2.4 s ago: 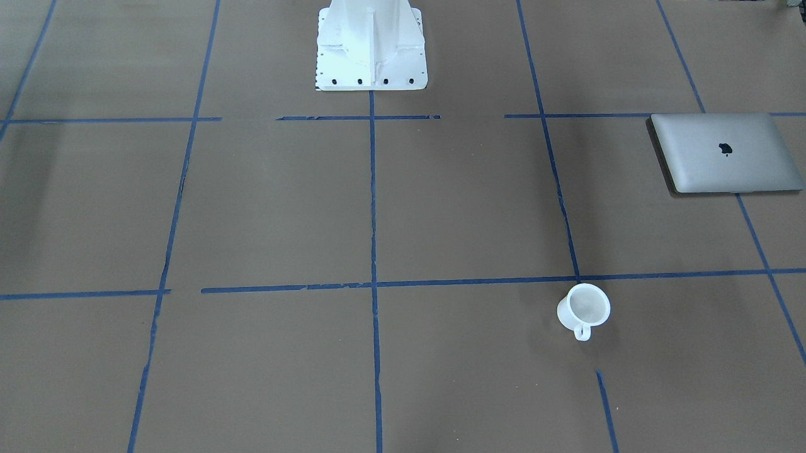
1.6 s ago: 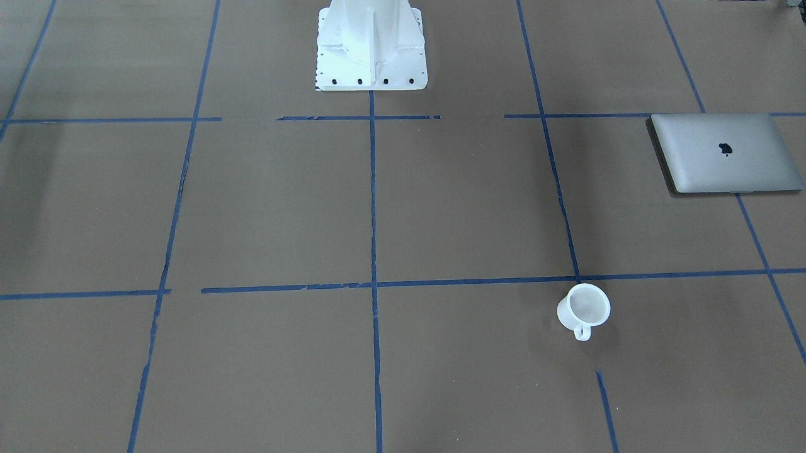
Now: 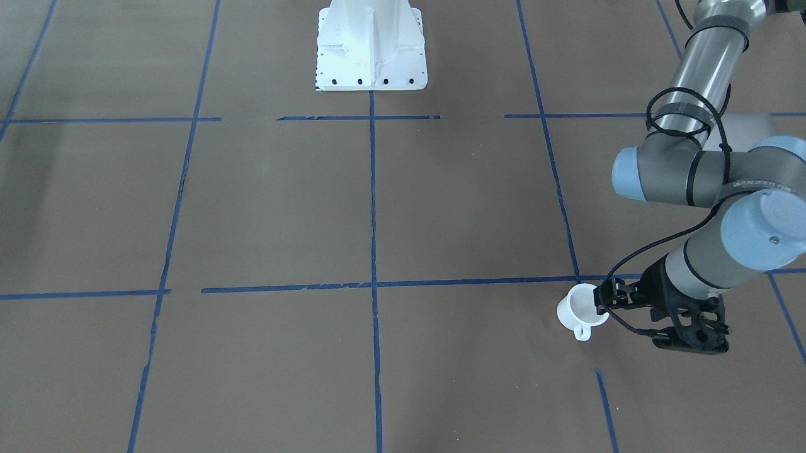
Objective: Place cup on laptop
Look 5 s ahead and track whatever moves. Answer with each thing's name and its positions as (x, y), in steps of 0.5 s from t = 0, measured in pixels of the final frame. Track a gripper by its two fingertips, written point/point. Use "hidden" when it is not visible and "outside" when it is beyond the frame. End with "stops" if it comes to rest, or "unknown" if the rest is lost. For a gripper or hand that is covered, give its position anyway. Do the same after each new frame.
white cup: (583, 310) (583, 310) (583, 310) (583, 310) (615, 270) (650, 225) (691, 177) (724, 138) (728, 135) stops
black robot gripper: (607, 302)/(623, 299) (580, 328)/(599, 325) (576, 332)/(592, 330) (577, 332)/(587, 332) (612, 294)/(620, 294) (650, 252)/(658, 252) (691, 202)/(698, 202) (724, 162)/(731, 162) (727, 159)/(734, 160) (730, 156)/(738, 157) outside

